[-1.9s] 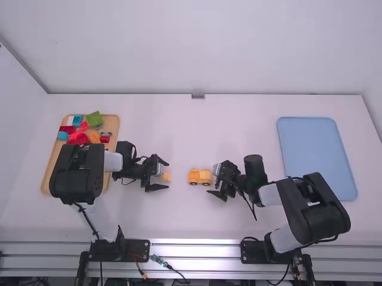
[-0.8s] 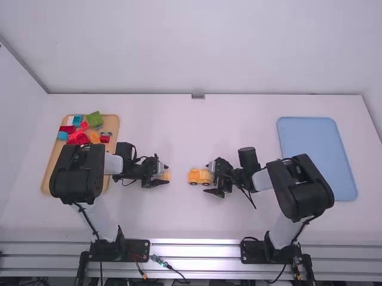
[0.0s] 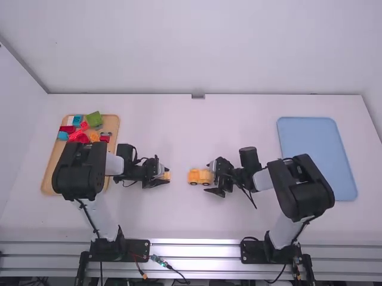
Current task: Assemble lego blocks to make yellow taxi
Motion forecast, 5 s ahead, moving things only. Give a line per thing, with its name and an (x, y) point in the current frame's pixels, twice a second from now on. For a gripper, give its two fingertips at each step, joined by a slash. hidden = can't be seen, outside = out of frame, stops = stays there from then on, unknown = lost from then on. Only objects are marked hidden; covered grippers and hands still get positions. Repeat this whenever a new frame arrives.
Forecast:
small yellow lego block: (165, 176) (165, 175) (165, 176) (166, 175) (166, 175) (166, 175) (166, 175) (166, 174) (166, 172) (166, 173) (166, 164)
robot's left gripper: (169, 171)/(170, 181) (169, 171)/(170, 179) (170, 172)/(170, 180) (170, 159)/(170, 173) (168, 155)/(171, 177) (166, 163)/(171, 181) (167, 163)/(170, 181) (168, 166)/(171, 181) (169, 167)/(171, 176) (170, 170)/(171, 174) (169, 161)/(171, 166)

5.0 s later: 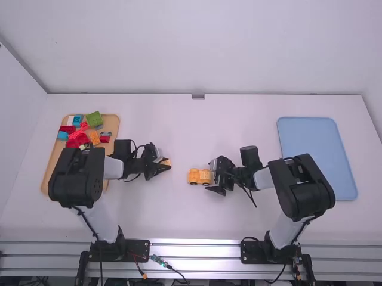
small yellow lego block: (166, 164) (178, 168) (186, 171) (190, 172) stops
robot's left gripper: (169, 161)/(171, 166) (182, 165)/(183, 171) (193, 169)/(193, 175) (195, 169)/(195, 175) (195, 169)/(195, 175) (195, 169)/(195, 175) (195, 169)/(195, 175) (195, 160)/(197, 178) (191, 163)/(191, 167) (193, 168)/(193, 168) (194, 170)/(194, 170)
robot's right gripper: (206, 187)/(209, 164) (205, 186)/(207, 164) (202, 184)/(203, 164) (199, 180)/(199, 168) (198, 181)/(198, 168) (196, 180)/(196, 167) stops

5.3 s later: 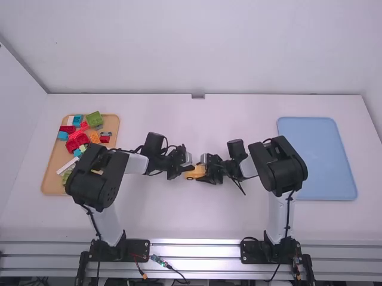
robot's left gripper: (194, 169)/(194, 169) (172, 137)/(175, 143) (143, 129)/(164, 139) (102, 119)/(127, 118) (80, 128)/(103, 122) (84, 130)/(105, 123) (88, 135)/(101, 130) (86, 140)/(100, 133) (88, 139)/(99, 134) (89, 142)/(100, 137) (91, 143)/(101, 138)
robot's right gripper: (196, 178)/(197, 165) (196, 178)/(196, 166) (195, 178)/(198, 158) (214, 182)/(221, 163) (220, 163)/(233, 145) stops

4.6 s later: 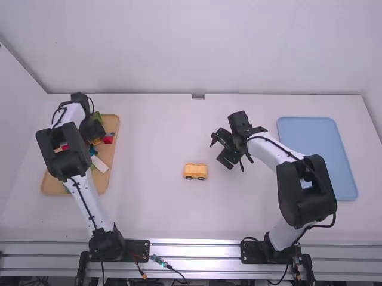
orange lego block: (95, 138) (96, 138) (96, 138) hidden (163, 127) (180, 140) (186, 144) (186, 143) (185, 143) (193, 143) (215, 149)
robot's left gripper: (90, 144)/(101, 138) (93, 143)/(100, 139) (94, 142)/(99, 139) (106, 116)/(113, 114) (166, 126)/(171, 130) (184, 142)/(186, 147) (189, 143)/(190, 149) (188, 141)/(190, 147) (188, 142)/(190, 148) (184, 134)/(191, 155) (155, 128)/(169, 136)
robot's right gripper: (222, 161)/(235, 143) (222, 161)/(235, 143) (222, 160)/(234, 142) (216, 153)/(229, 135) (197, 150)/(204, 131) (202, 153)/(199, 130) (188, 147)/(187, 130) (187, 145)/(186, 135) (186, 144)/(185, 138) (186, 139)/(186, 133) (215, 146)/(219, 142)

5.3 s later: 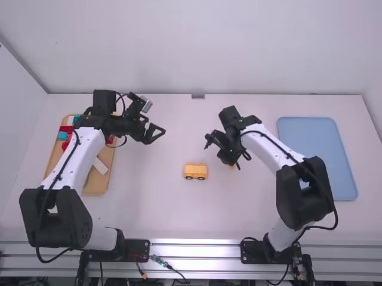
orange lego block: (230, 163) (230, 175) (230, 173) (229, 170) stops
robot's left gripper: (149, 120)/(165, 132) (147, 120)/(163, 133) (147, 120)/(163, 133) (147, 120)/(163, 132) (145, 116)/(162, 130) (162, 128)/(170, 150) (184, 148)/(187, 173) (192, 154)/(192, 176) (195, 158)/(194, 179) stops
robot's right gripper: (224, 159)/(228, 154) (225, 173)/(227, 167) (225, 174)/(227, 168) (222, 179)/(228, 159) (222, 158)/(227, 135) (226, 164)/(237, 141) (223, 181)/(231, 159) (225, 177)/(230, 157) (224, 176)/(227, 157) (225, 174)/(227, 159) (224, 176)/(226, 161)

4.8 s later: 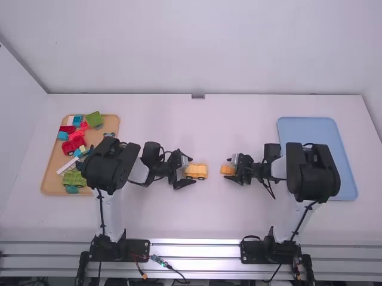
orange lego block: (228, 170) (228, 170) (228, 170) (228, 170) (226, 169) (224, 166) (218, 171) (208, 167) (203, 166) (202, 167) (201, 168)
robot's left gripper: (192, 160)/(196, 181) (194, 157)/(197, 178) (193, 158)/(196, 180) (193, 160)/(196, 181) (194, 162)/(195, 181) (197, 164)/(197, 182) stops
robot's right gripper: (224, 175)/(227, 160) (222, 176)/(224, 161) (223, 175)/(225, 162) (223, 173)/(225, 166) (222, 172)/(223, 166) (220, 169)/(221, 163) (213, 173)/(213, 168) (205, 170)/(205, 164) (195, 169)/(195, 163) (193, 171)/(194, 165) (192, 171)/(193, 165)

